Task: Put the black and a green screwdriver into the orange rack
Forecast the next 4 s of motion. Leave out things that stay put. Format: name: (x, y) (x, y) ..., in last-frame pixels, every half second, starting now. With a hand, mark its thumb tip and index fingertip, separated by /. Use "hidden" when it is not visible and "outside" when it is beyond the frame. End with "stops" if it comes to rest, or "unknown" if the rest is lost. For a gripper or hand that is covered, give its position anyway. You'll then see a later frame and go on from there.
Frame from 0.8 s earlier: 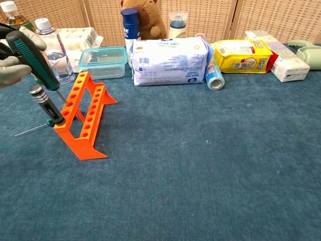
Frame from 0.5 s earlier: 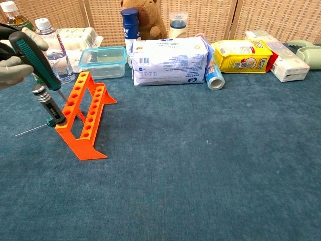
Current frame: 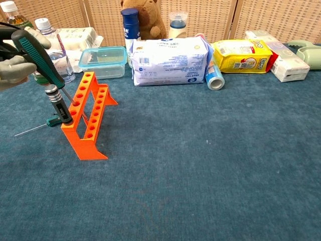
large green and black screwdriver: (44, 66) (45, 74) (49, 74) (49, 75) (59, 79) (71, 84) stops
black screwdriver with silver cap: (60, 106) (53, 106) (56, 106) (51, 106) (57, 106) (62, 106) stops
five-fingered robot hand: (49, 46)/(36, 67) (49, 55)/(37, 76) (54, 56)/(41, 76) (54, 57)/(41, 77) (61, 58)/(48, 77) (76, 57)/(60, 73) (63, 40)/(45, 65) (40, 8)/(20, 54) outside

